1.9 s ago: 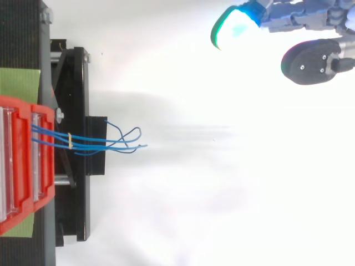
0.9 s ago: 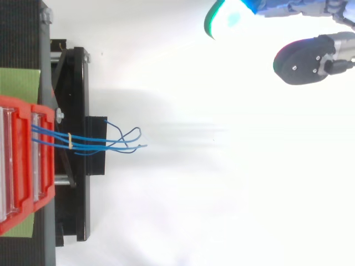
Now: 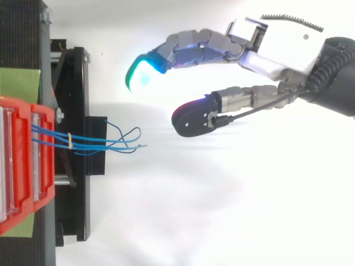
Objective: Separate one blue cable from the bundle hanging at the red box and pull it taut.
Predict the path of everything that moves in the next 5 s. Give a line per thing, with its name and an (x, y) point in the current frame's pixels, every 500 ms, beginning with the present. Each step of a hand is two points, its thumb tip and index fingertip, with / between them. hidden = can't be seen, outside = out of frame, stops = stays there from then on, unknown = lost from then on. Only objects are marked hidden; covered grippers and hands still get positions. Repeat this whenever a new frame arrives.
blue cable: (105, 140) (105, 140) (105, 140) (105, 140) (105, 141) (104, 144) (106, 144) (111, 140) (114, 147) (123, 149) (126, 148)
blue cable: (104, 149) (104, 149) (104, 149) (104, 149) (104, 149) (104, 151) (105, 150) (109, 148) (111, 157) (118, 162) (119, 162)
blue cable: (82, 146) (82, 146) (82, 146) (82, 146) (82, 146) (82, 147) (83, 147) (84, 145) (87, 147) (92, 159) (90, 174)
small yellow band: (70, 141) (70, 141) (70, 141) (70, 141) (70, 141) (70, 142) (70, 141) (72, 140) (73, 149) (90, 156) (93, 157)
five-fingered robot hand: (172, 122)/(137, 89) (146, 135)/(108, 109) (123, 152)/(89, 130) (121, 166)/(85, 147) (118, 173)/(84, 157) (117, 181)/(89, 170) (119, 165)/(99, 160) (121, 158)/(103, 156) (120, 161)/(105, 162) (136, 179)/(123, 168) (136, 179)/(128, 168)

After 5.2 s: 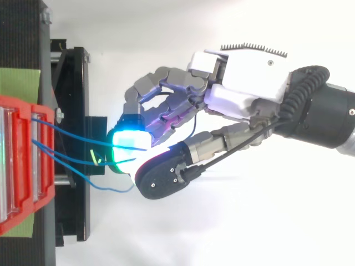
blue cable: (126, 147) (126, 145) (128, 149) (126, 154) (126, 155) (126, 151) (124, 151) stops
blue cable: (119, 162) (121, 160) (122, 161) (121, 162) (121, 163) (121, 162) (120, 164) (119, 167) (119, 170) stops
blue cable: (89, 180) (91, 177) (91, 175) (91, 176) (91, 176) (91, 177) (91, 176) (90, 175) (90, 174) (90, 171) (91, 167)
small yellow band: (94, 158) (98, 155) (101, 156) (100, 157) (100, 158) (100, 157) (101, 158) (104, 160) (106, 163) stops
five-fingered robot hand: (136, 180)/(130, 168) (132, 155)/(130, 166) (130, 161)/(131, 166) (135, 167)/(130, 167) (135, 167)/(130, 168) (136, 162)/(130, 168) (136, 179)/(129, 168) (139, 186)/(130, 167) (143, 192)/(130, 166) (139, 183)/(130, 165) (130, 163)/(129, 165)

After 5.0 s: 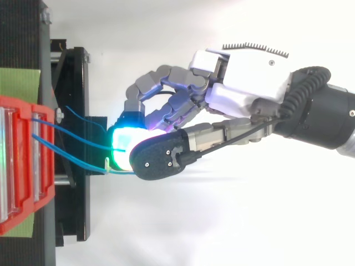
blue cable: (119, 172) (120, 176) (126, 173) (105, 163) (103, 160) (139, 188) (145, 163) (123, 149) (101, 136) (93, 128) (94, 123)
blue cable: (91, 167) (91, 168) (92, 164) (87, 159) (85, 156) (91, 165) (91, 149) (90, 155) (89, 161) (88, 165) (87, 168)
small yellow band: (107, 165) (110, 168) (131, 168) hidden hidden (158, 189) (191, 167) hidden hidden hidden hidden
five-fingered robot hand: (130, 163)/(129, 165) (129, 165)/(129, 166) (129, 158)/(130, 159) (129, 157)/(130, 158) (129, 157)/(130, 158) (130, 158)/(130, 158) (130, 157)/(131, 157) (131, 158)/(132, 158) (131, 158)/(132, 158) (130, 160)/(132, 160) (130, 162)/(131, 161)

